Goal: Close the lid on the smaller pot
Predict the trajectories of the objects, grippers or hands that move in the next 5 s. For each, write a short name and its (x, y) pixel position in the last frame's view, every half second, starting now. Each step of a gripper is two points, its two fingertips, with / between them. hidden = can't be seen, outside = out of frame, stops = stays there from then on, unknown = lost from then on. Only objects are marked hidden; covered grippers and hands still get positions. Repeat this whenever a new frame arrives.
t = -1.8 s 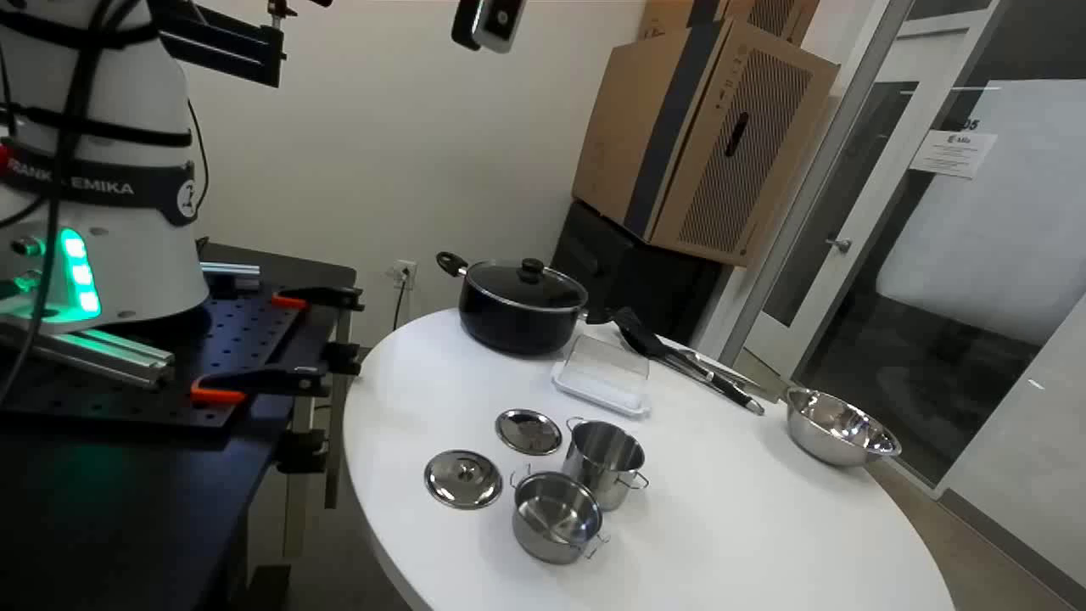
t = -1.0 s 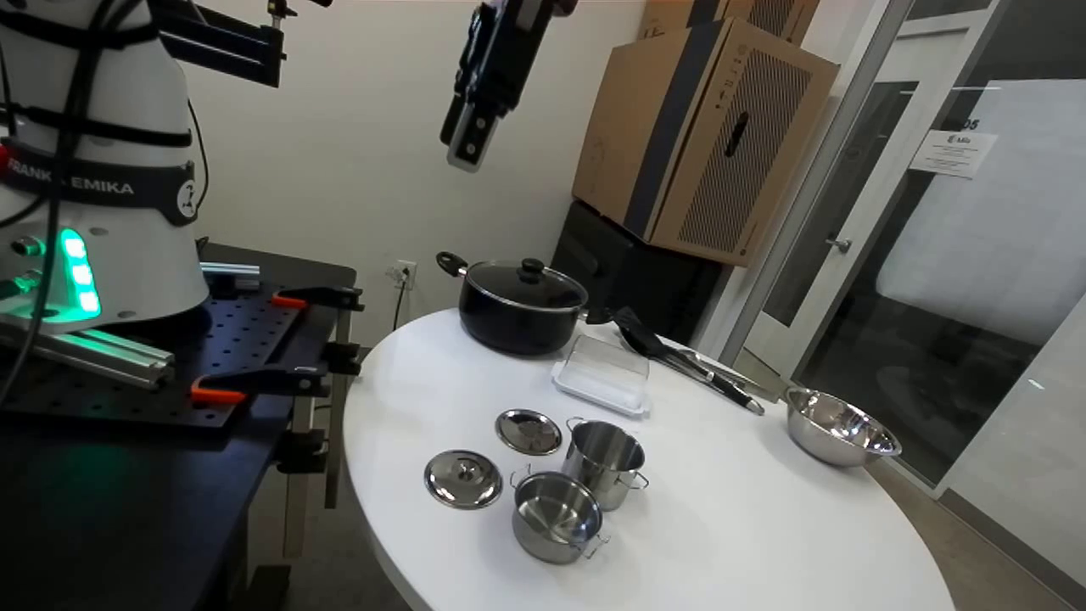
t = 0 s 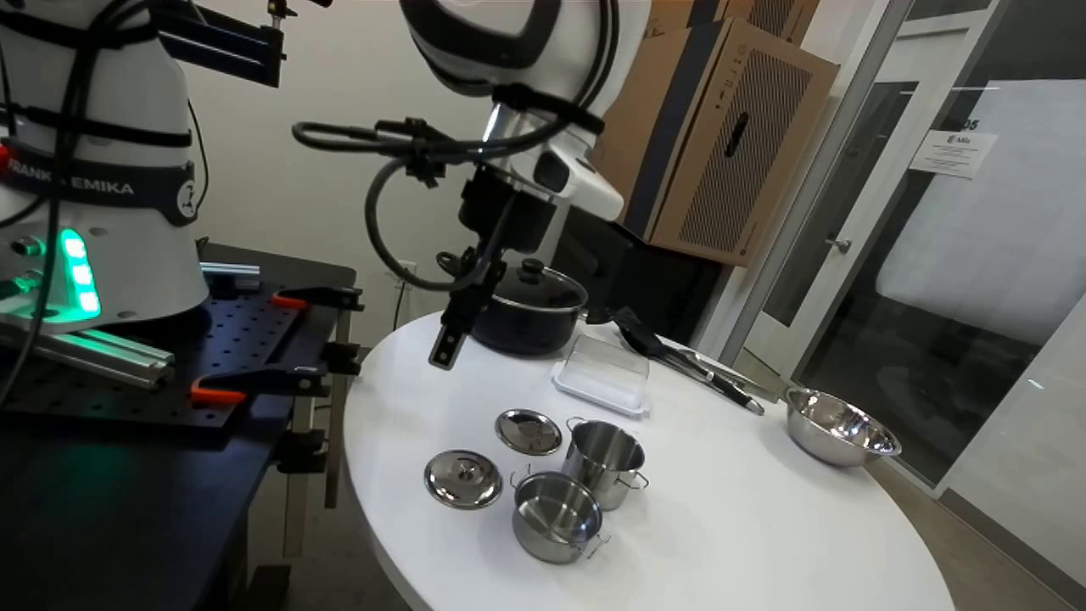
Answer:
gripper: (445, 363)/(458, 331) (444, 405)/(459, 371) (435, 411)/(450, 377) (437, 434)/(449, 396) (451, 461)/(460, 420) (465, 477)/(472, 437) (473, 487)/(480, 447) (473, 487)/(482, 448) (468, 487)/(479, 449) (463, 488)/(473, 465) (464, 488)/(473, 468)

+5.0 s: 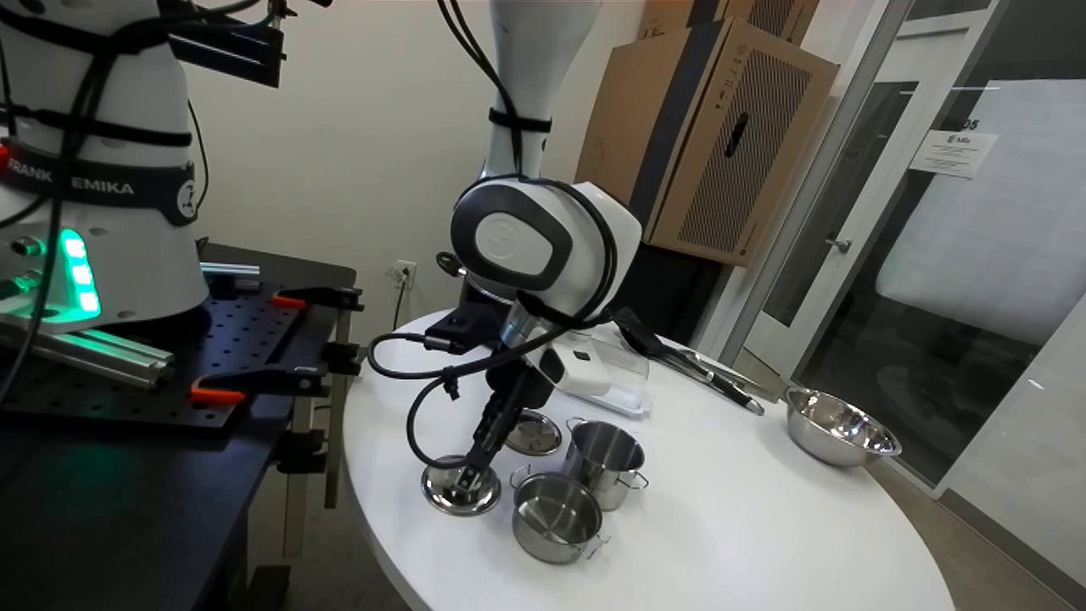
round steel lid: (462, 485) (463, 484) (461, 459) (466, 432) (504, 408) (540, 433) (559, 468) (562, 491) (563, 500) stops
gripper: (464, 488)/(473, 468) (469, 481)/(474, 472) (467, 474)/(472, 464) (468, 426)/(472, 416) (510, 403)/(516, 393) (545, 428)/(553, 417) (562, 466)/(569, 454) (570, 491)/(577, 479) (570, 499)/(577, 487) stops

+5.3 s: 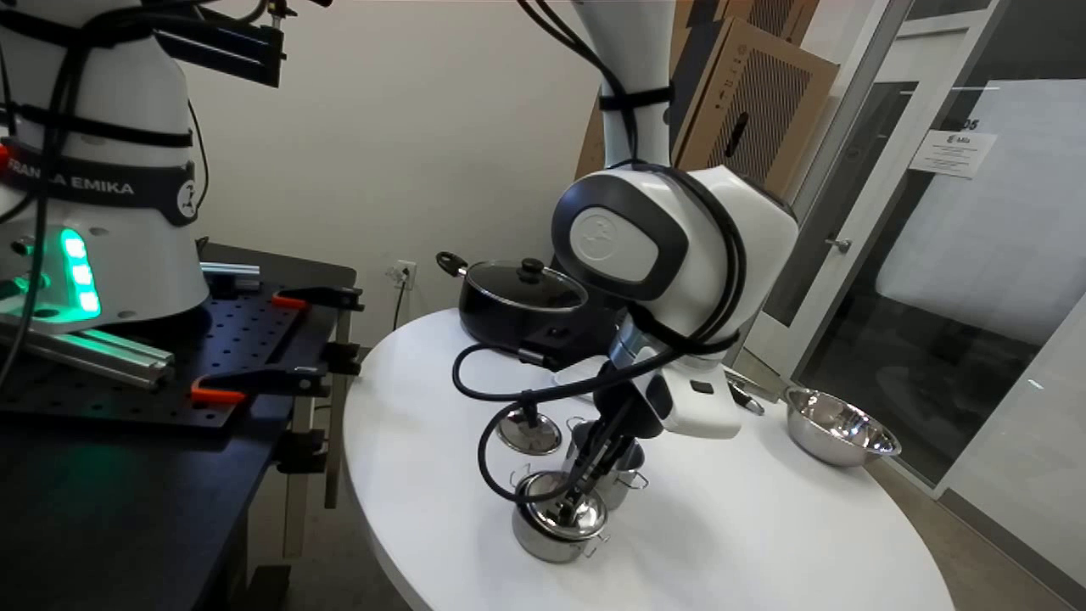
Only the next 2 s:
gripper: (569, 503)/(577, 492) (565, 502)/(573, 491) (549, 499)/(560, 484) (542, 493)/(572, 453) (530, 458)/(560, 411)

